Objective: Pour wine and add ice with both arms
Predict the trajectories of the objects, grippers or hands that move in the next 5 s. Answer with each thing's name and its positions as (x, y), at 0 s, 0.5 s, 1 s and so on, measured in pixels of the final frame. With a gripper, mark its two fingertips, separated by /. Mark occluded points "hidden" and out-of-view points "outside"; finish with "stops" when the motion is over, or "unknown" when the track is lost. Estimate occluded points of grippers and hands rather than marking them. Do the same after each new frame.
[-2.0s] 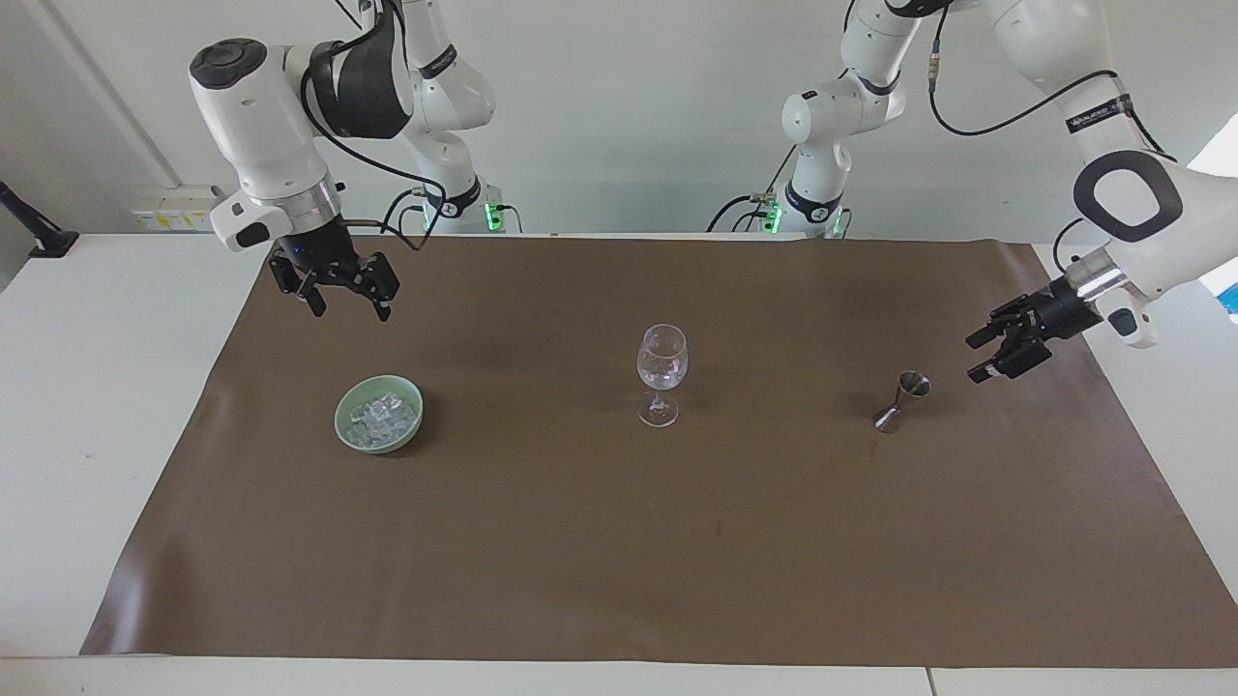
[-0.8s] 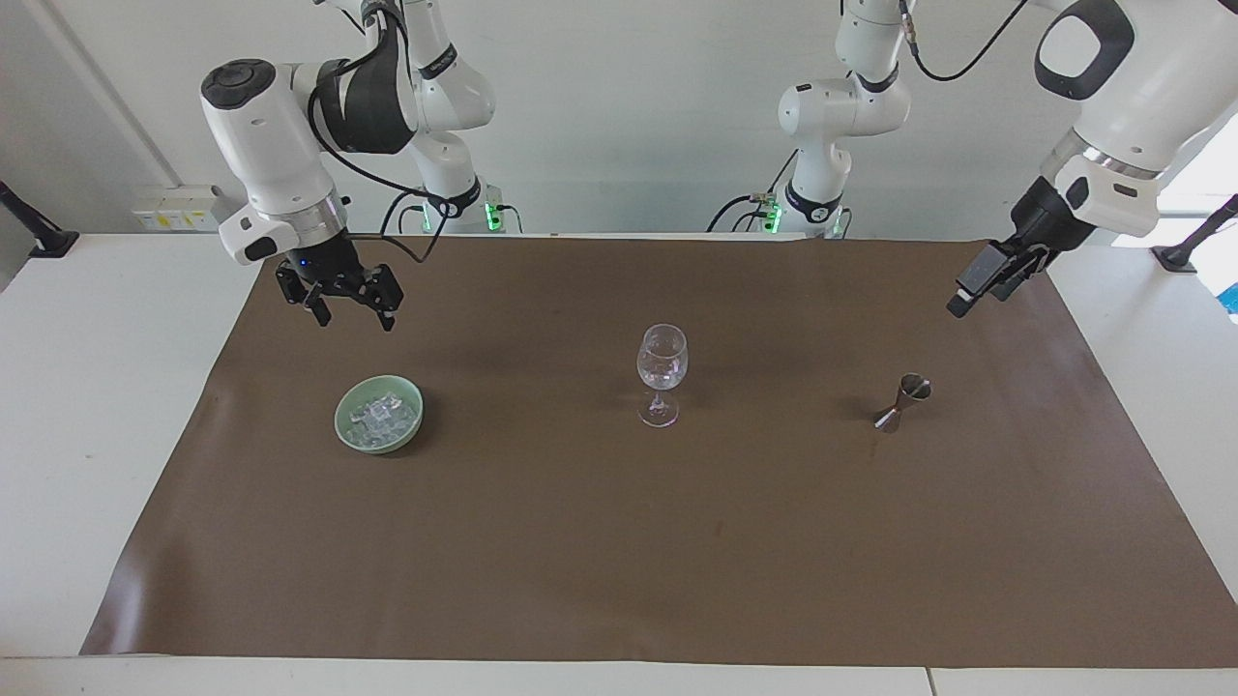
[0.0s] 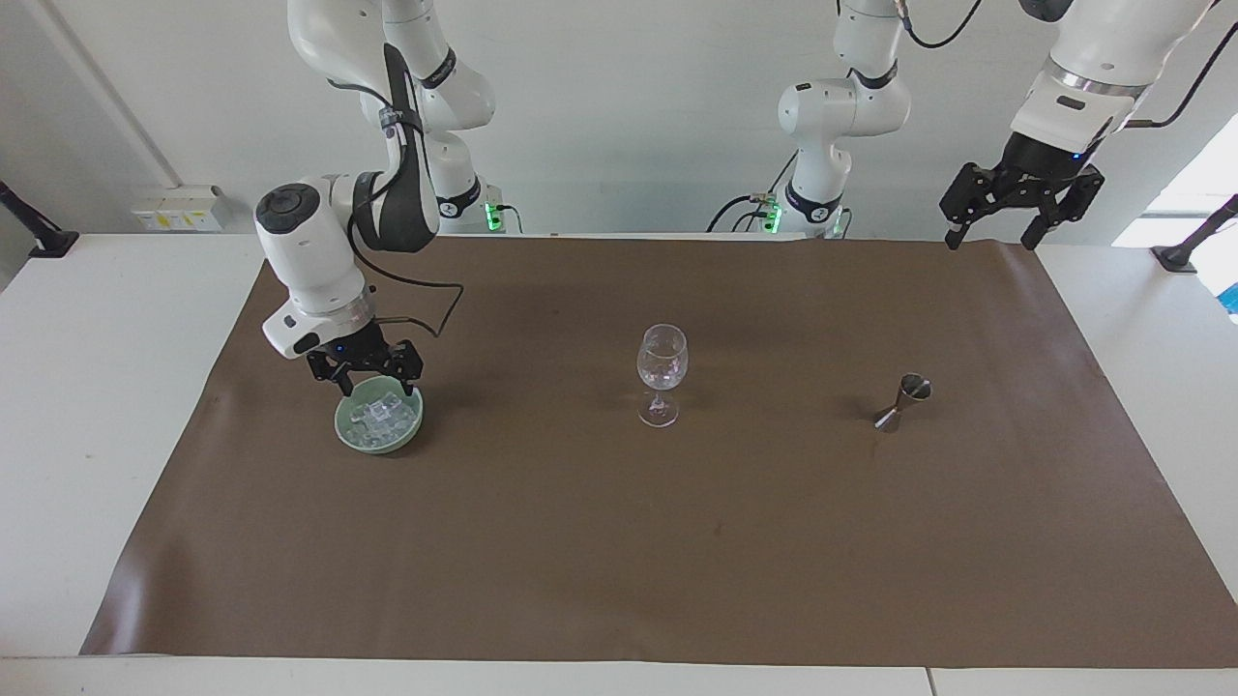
clear ice cube: (379, 408) (379, 408) (379, 408) (379, 408) (377, 408) (372, 393) (381, 378) (426, 349) (494, 318) (590, 302) (643, 310)
robot's right gripper: (353, 396)/(409, 395) (361, 408)/(407, 408) (365, 415)/(400, 415) (370, 416)/(395, 416) (373, 416)/(392, 416) (366, 401)/(386, 401) (385, 381)/(405, 381) (439, 340)/(460, 341) (539, 303)/(560, 302) (623, 308)/(644, 305) (654, 324)/(674, 321)

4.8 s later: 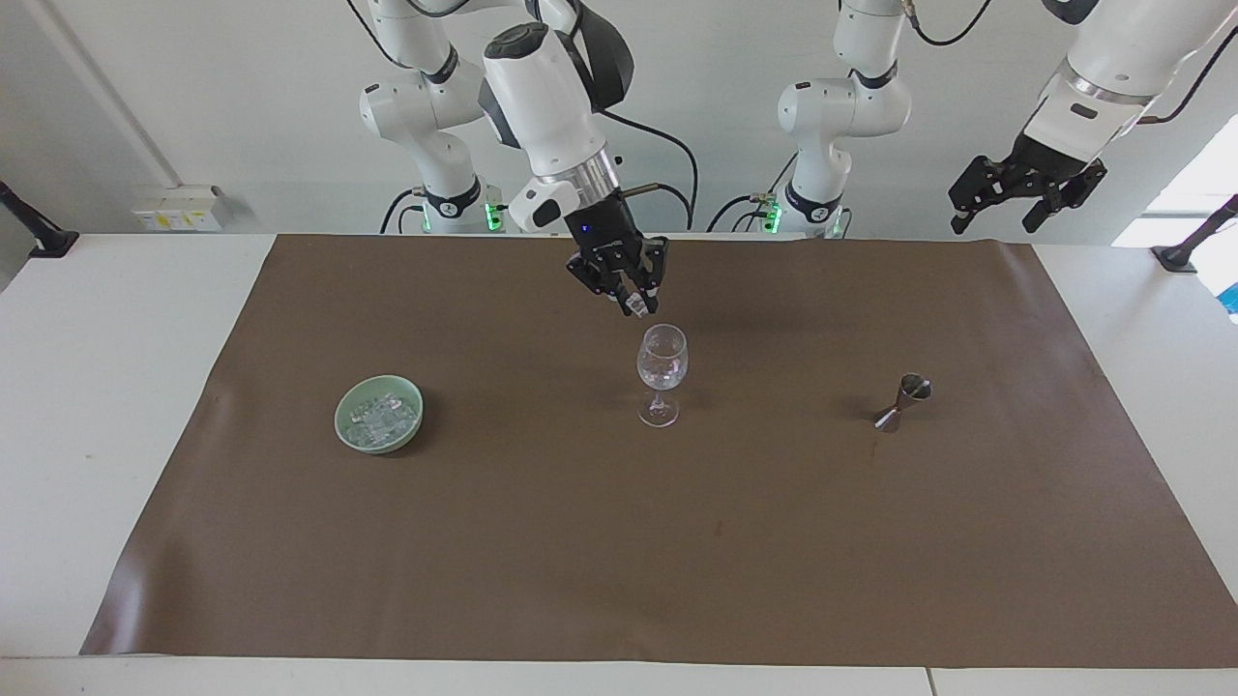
clear ice cube: (638, 305) (652, 319) (662, 331) (664, 352) (662, 370) stops
robot's right gripper: (653, 322)/(673, 319) (651, 329)/(671, 327) (659, 343)/(679, 341) (656, 343)/(684, 339) (646, 331)/(694, 326) (558, 328)/(618, 328) (444, 310)/(507, 313) (355, 283)/(419, 290) (273, 236)/(337, 243) (284, 239)/(349, 245) (292, 234)/(357, 241)

